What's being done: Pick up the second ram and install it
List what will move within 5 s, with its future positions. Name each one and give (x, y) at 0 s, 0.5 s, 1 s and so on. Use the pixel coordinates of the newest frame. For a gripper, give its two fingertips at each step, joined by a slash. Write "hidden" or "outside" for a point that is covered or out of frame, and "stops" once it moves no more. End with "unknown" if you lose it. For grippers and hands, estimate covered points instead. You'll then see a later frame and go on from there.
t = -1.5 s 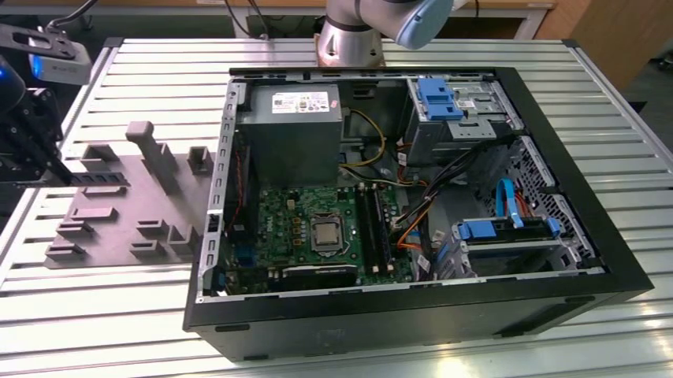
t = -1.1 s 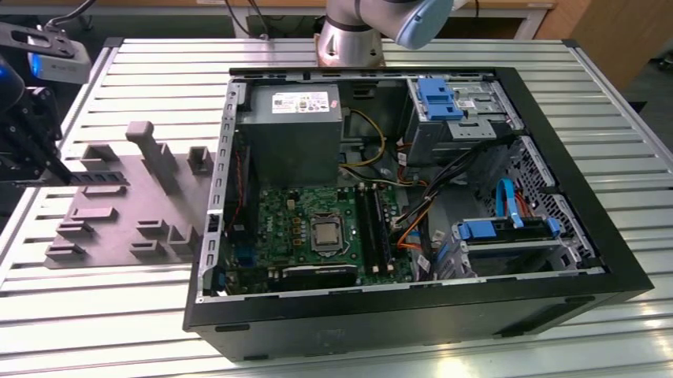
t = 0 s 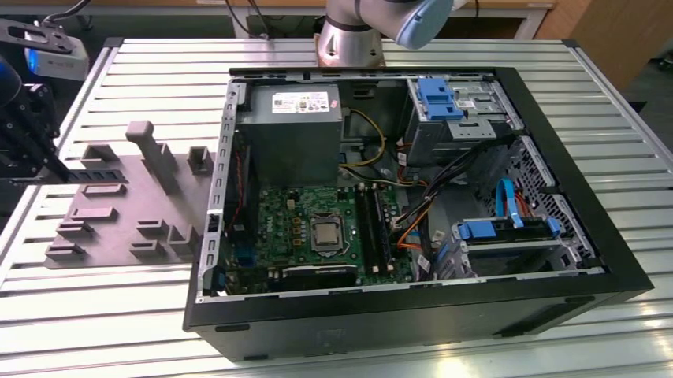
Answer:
RAM stick: (66, 176) (65, 175) (64, 174) (62, 172) (61, 171) (59, 169) (56, 166) (52, 162) (47, 157) (42, 152) (36, 146)
gripper: (65, 184)/(64, 187) (64, 182)/(63, 185) (63, 181)/(61, 184) (62, 180)/(61, 183) (61, 179)/(60, 182) (59, 177)/(58, 180) (56, 174)/(55, 177) (52, 170)/(51, 173) (48, 166)/(47, 169) (43, 161)/(42, 164) (38, 155)/(37, 158)

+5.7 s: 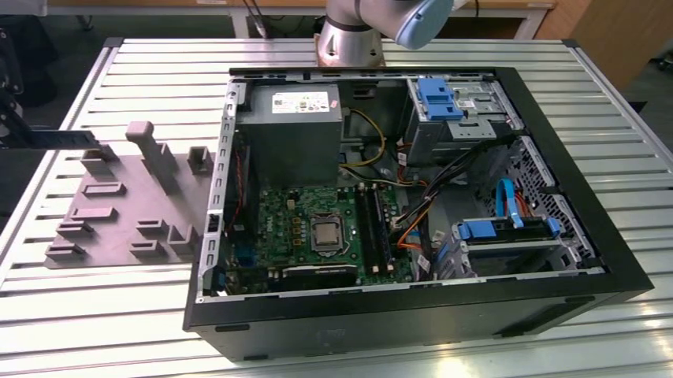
RAM stick: (29, 140) (25, 135) (21, 130) (22, 128) (25, 128) (35, 128) (44, 127) (54, 127) (62, 127) (69, 127) (75, 127)
gripper: (33, 150)/(31, 153) (29, 145)/(27, 149) (26, 142)/(24, 145) (22, 138)/(20, 141) (28, 138)/(26, 141) (39, 138)/(37, 141) (50, 138)/(48, 141) (58, 137)/(57, 141) (66, 137)/(64, 140) (72, 137)/(70, 140) (78, 137)/(76, 140)

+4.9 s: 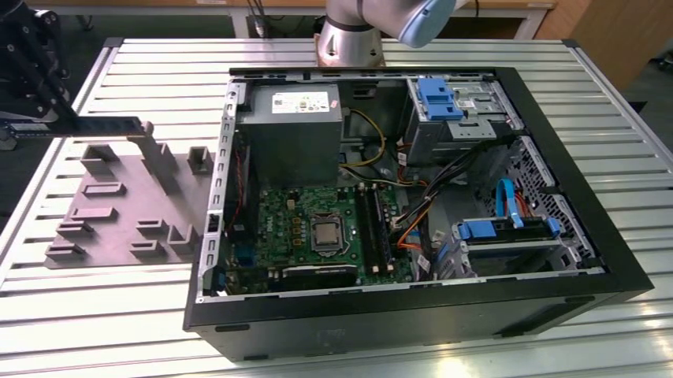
RAM stick: (74, 127) (79, 126) (84, 126) (90, 126) (96, 126) (102, 126) (108, 126) (114, 125) (121, 125) (130, 124) (140, 124)
gripper: (77, 137)/(75, 140) (82, 137)/(80, 140) (87, 137)/(85, 140) (92, 137)/(91, 140) (98, 137)/(96, 140) (105, 136)/(104, 139) (113, 136)/(112, 139) (116, 136)/(115, 139) (122, 136)/(121, 139) (130, 136)/(129, 139) (140, 135)/(139, 138)

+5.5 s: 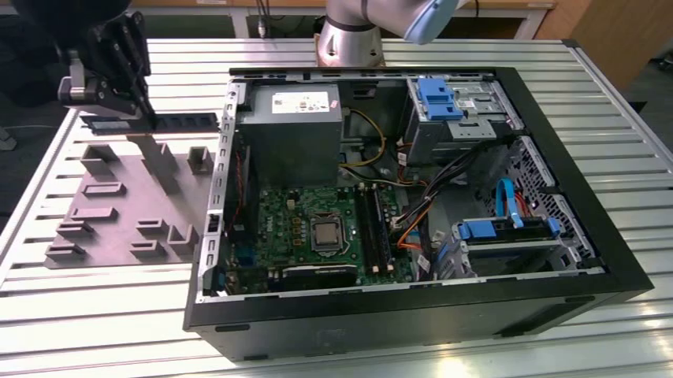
RAM stick: (151, 124) (169, 123) (190, 122) (211, 121) (233, 121) (256, 121) (277, 120) (297, 119) (319, 119) (339, 118) (360, 118)
gripper: (152, 135)/(151, 138) (169, 135)/(168, 138) (189, 134)/(188, 137) (209, 134)/(209, 137) (230, 133)/(230, 136) (251, 133)/(251, 135) (273, 132)/(272, 135) (293, 132)/(293, 134) (313, 131)/(313, 134) (334, 130)/(334, 133) (354, 130)/(354, 133)

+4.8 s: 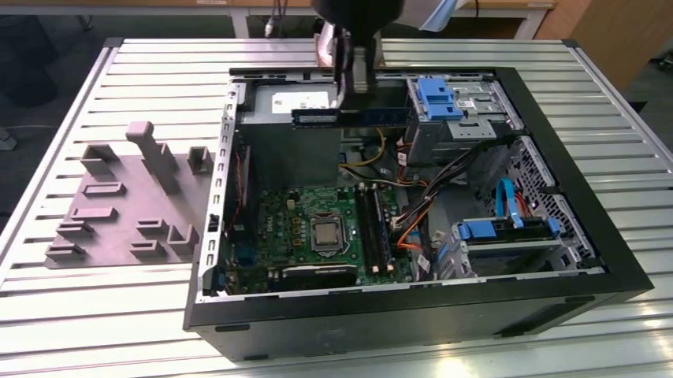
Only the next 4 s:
RAM stick: (351, 118) (373, 118) (383, 118) stops
gripper: (346, 130)/(346, 133) (366, 130)/(366, 132) (376, 129)/(376, 132) stops

